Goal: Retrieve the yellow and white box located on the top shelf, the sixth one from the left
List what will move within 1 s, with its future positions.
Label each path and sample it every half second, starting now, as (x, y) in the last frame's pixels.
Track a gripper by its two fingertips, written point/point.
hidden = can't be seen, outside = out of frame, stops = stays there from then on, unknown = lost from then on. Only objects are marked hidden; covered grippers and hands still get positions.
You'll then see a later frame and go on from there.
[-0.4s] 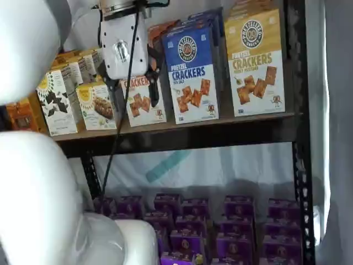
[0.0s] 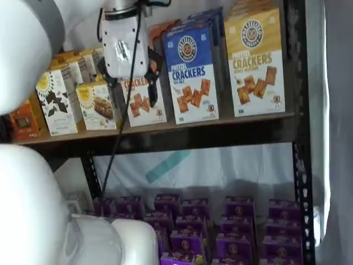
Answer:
robot gripper: (118, 112)/(152, 107) (135, 110)/(169, 99) (166, 97)/(202, 88)

